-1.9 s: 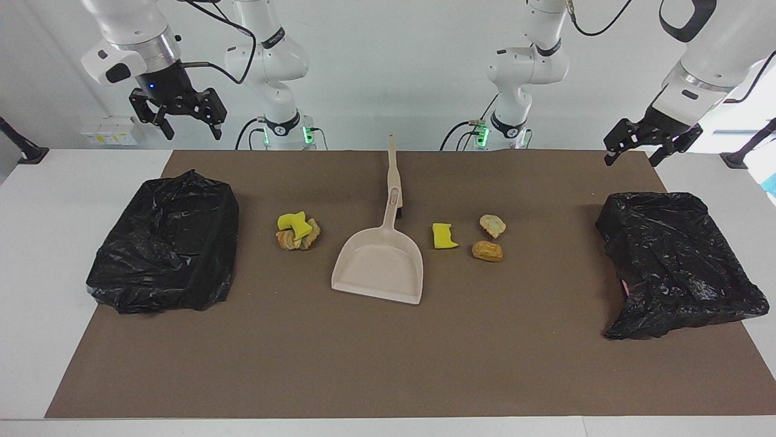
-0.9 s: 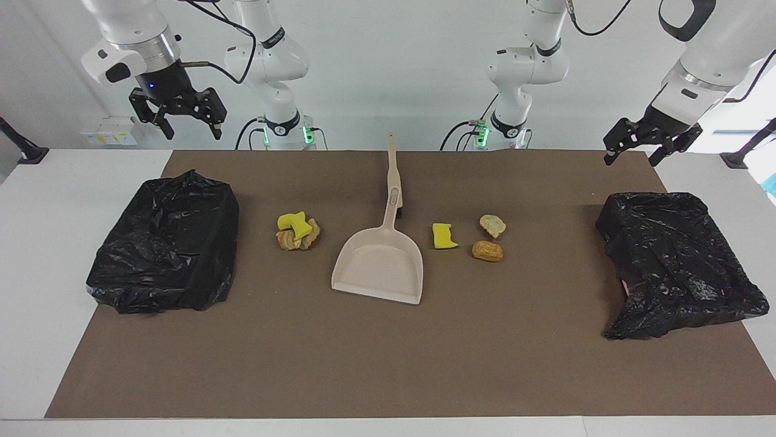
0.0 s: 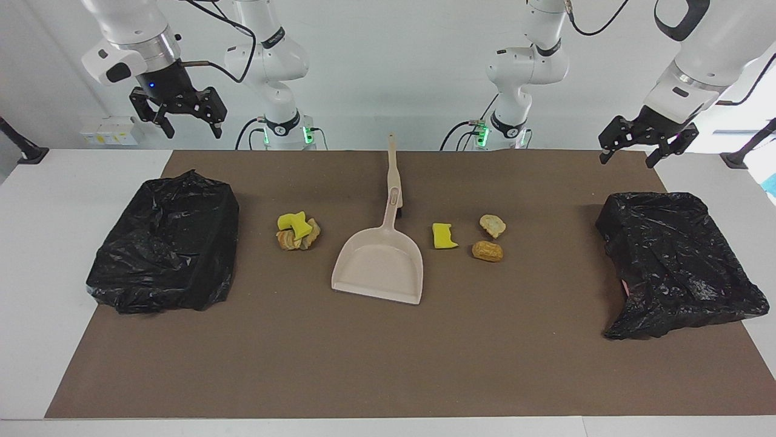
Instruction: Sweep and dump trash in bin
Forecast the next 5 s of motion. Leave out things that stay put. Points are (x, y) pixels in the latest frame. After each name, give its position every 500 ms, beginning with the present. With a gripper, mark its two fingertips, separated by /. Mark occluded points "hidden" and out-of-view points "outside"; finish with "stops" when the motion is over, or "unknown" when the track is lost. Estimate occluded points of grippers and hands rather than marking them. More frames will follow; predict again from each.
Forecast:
beige hand brush: (394, 180) (394, 180) (394, 180) (394, 180) (394, 180) (394, 180) (394, 180) (394, 180) (393, 180) (398, 180) (427, 183)
robot's left gripper: (605, 161)/(648, 164) (597, 157)/(641, 168) (575, 154)/(612, 177) (537, 168)/(564, 196) (480, 175)/(500, 201) (430, 168)/(454, 186) (387, 161)/(415, 167) (377, 159)/(404, 163) (386, 164)/(396, 165) (406, 160)/(413, 161) (433, 163)/(441, 164)

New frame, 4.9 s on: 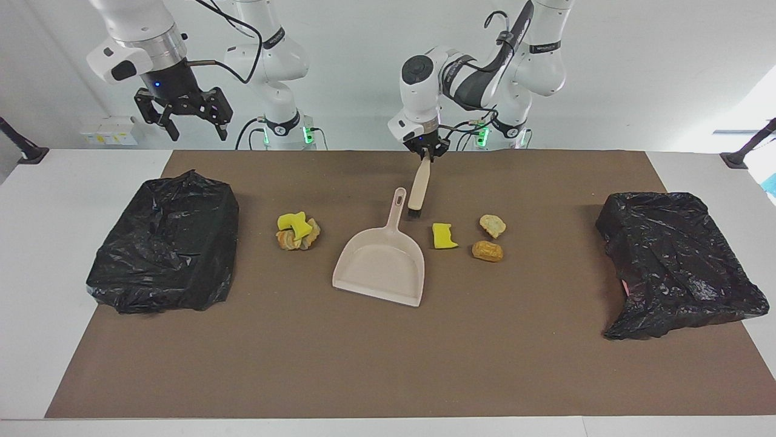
beige dustpan: (381, 260) (381, 260) (381, 260) (381, 260) (381, 259) (383, 259) (379, 240) (377, 223) (380, 220) (396, 223) (406, 225)
beige hand brush: (421, 181) (469, 200) (510, 214) (542, 223) (557, 228) (559, 228) (559, 228) (559, 228) (559, 228) (543, 230) (514, 230)
robot's left gripper: (430, 162)/(439, 163) (464, 178)/(473, 178) (506, 194)/(515, 192) (534, 203)/(543, 201) (543, 205)/(552, 203) (542, 205)/(551, 204) (542, 205)/(551, 204) (542, 205)/(551, 204) (541, 206)/(550, 205) (537, 209)/(545, 208) (507, 209)/(516, 208)
robot's right gripper: (178, 138)/(223, 138) (237, 169)/(277, 168) (346, 204)/(381, 207) (373, 212)/(405, 215) (379, 214)/(404, 217) (388, 216)/(398, 216) (347, 185)/(358, 182) (331, 193)/(337, 184) (355, 208)/(359, 200) (361, 210)/(365, 201) (362, 210)/(365, 201)

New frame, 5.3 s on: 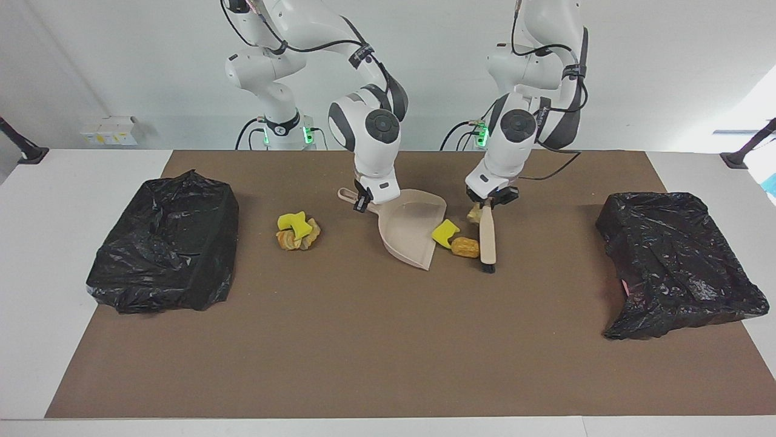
beige dustpan: (406, 225) (406, 225) (406, 225) (406, 225) (407, 226) (407, 226) (407, 226) (407, 226) (402, 229) (352, 221) (289, 213)
beige hand brush: (487, 229) (431, 215) (438, 218) (497, 201) (507, 189) (482, 194) (452, 202) (442, 202) (481, 216) (493, 221) (495, 222)
yellow sponge piece: (444, 233) (405, 210) (405, 210) (405, 210) (407, 211) (407, 211) (407, 211) (403, 211) (398, 214) (350, 204) (290, 196)
brown bread piece: (466, 248) (403, 240) (405, 239) (405, 239) (406, 240) (406, 240) (406, 240) (406, 240) (393, 244) (332, 234) (267, 227)
pale bread piece: (478, 214) (480, 212) (480, 212) (480, 212) (480, 212) (458, 219) (432, 226) (422, 226) (414, 234) (359, 228) (297, 221)
robot's left gripper: (481, 208)/(490, 208) (428, 191)/(436, 193) (453, 201)/(462, 201) (489, 181)/(496, 178) (485, 170)/(491, 166) (459, 182)/(465, 178) (447, 183)/(455, 185) (440, 184)/(449, 187) (477, 195)/(486, 195) (486, 198)/(495, 198) (488, 199)/(497, 199)
robot's right gripper: (362, 210)/(366, 201) (362, 210)/(365, 201) (362, 210)/(366, 201) (362, 210)/(366, 201) (363, 211)/(367, 203) (363, 212)/(367, 203) (363, 212)/(367, 203) (363, 212)/(366, 203) (358, 211)/(363, 203) (303, 191)/(311, 183) (212, 179)/(222, 171)

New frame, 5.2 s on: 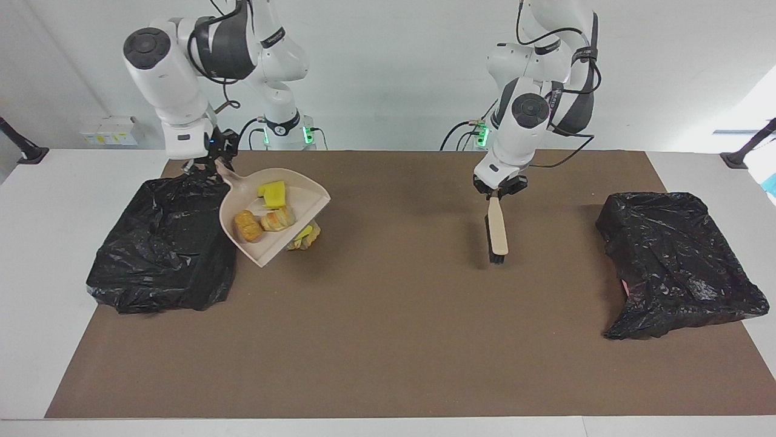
beige dustpan: (269, 210) (203, 205) (148, 195) (136, 200) (126, 199) (130, 199) (126, 193) (109, 180) (171, 173) (252, 186) (319, 224)
beige hand brush: (496, 222) (486, 217) (453, 193) (433, 186) (424, 183) (419, 181) stops
yellow sponge piece: (272, 194) (207, 188) (151, 180) (142, 185) (138, 186) (155, 189) (171, 196) (175, 200) (171, 211) (169, 218) (169, 218)
brown bread piece: (247, 226) (182, 219) (127, 208) (126, 215) (167, 217) (191, 214) (187, 213) stops
pale bread piece: (278, 218) (213, 212) (158, 204) (156, 208) (183, 205) (205, 202) (205, 202) (205, 202) hidden hidden (205, 202)
robot's left gripper: (487, 199)/(496, 199) (471, 188)/(480, 189) (432, 164)/(440, 164) (420, 164)/(428, 165) (419, 164)/(427, 164) (412, 163)/(437, 164) (433, 182)/(463, 183) (497, 211)/(530, 215) (565, 203)/(602, 208) (614, 183)/(653, 184) (611, 162)/(652, 161)
robot's right gripper: (187, 178)/(196, 170) (112, 168)/(123, 160) (76, 168)/(86, 160) (66, 182)/(70, 172) (54, 188)/(55, 177) (58, 177)/(59, 165) (69, 180)/(70, 168) (51, 150)/(55, 137) (65, 99)/(74, 89) (199, 131)/(212, 127) (309, 175)/(322, 174)

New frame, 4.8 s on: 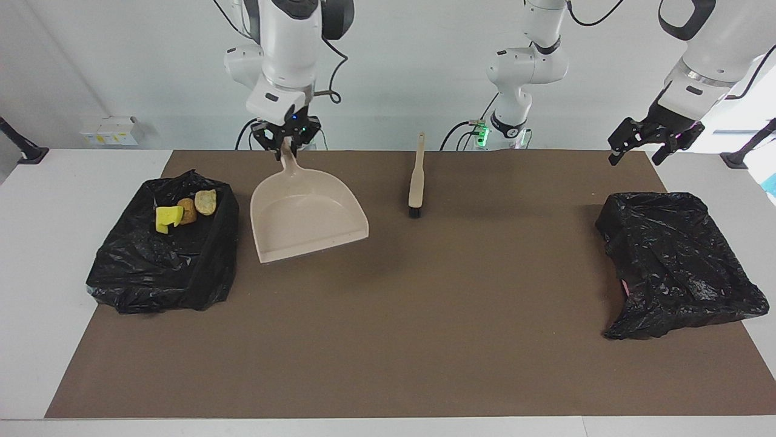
beige dustpan: (306, 211) (338, 242) (417, 291) (426, 301) stops
beige hand brush: (416, 181) (416, 181) hidden hidden hidden (416, 181) (416, 181) (416, 181) (416, 181) (410, 180) (361, 179)
robot's right gripper: (270, 153)/(283, 151) (351, 206)/(363, 206) (407, 238)/(418, 238) (417, 253)/(429, 252) (416, 243)/(445, 242) (410, 175)/(444, 171) (408, 150)/(437, 148) (402, 156)/(430, 155) (408, 155)/(424, 154) (409, 157)/(417, 157) (353, 142)/(362, 142)

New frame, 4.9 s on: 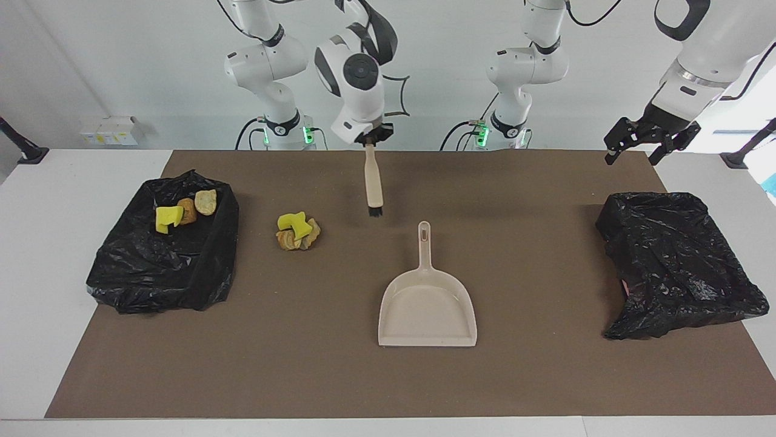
beige dustpan: (427, 303) (427, 303) (427, 303) (427, 303) (427, 303) (427, 303) (427, 303) (438, 308) (464, 281) (468, 251) (433, 226)
beige hand brush: (372, 177) (283, 191) (273, 204) (263, 217) (294, 218) (295, 218) (295, 218) (295, 218) (295, 218) (295, 218) (309, 221)
yellow sponge piece: (295, 223) (295, 223) (295, 223) (295, 223) (318, 223) (318, 223) (318, 223) (318, 223) (318, 223) (318, 223) (331, 223)
brown bread piece: (287, 239) (287, 239) (288, 239) (289, 239) (309, 238) (309, 238) (309, 238) (309, 238) (309, 238) (309, 238) (323, 238)
pale bread piece: (309, 234) (309, 234) (309, 234) (309, 234) (330, 234) (330, 234) (330, 234) (330, 234) (330, 234) (330, 234) (343, 234)
robot's left gripper: (611, 162)/(651, 161) (602, 162)/(643, 163) (521, 173)/(562, 177) (460, 208)/(498, 212) (421, 240)/(456, 244) (410, 246)/(442, 248) (417, 247)/(431, 248) (448, 248)/(459, 251) (504, 233)/(513, 241) (517, 211)/(523, 221) (477, 198)/(480, 206)
robot's right gripper: (364, 145)/(373, 144) (283, 155)/(293, 154) (253, 183)/(263, 182) (272, 187)/(280, 187) (292, 186)/(300, 186) (292, 186)/(301, 186) (292, 186)/(301, 186) (292, 186)/(301, 186) (292, 186)/(301, 186) (292, 187)/(300, 187) (308, 190)/(316, 190)

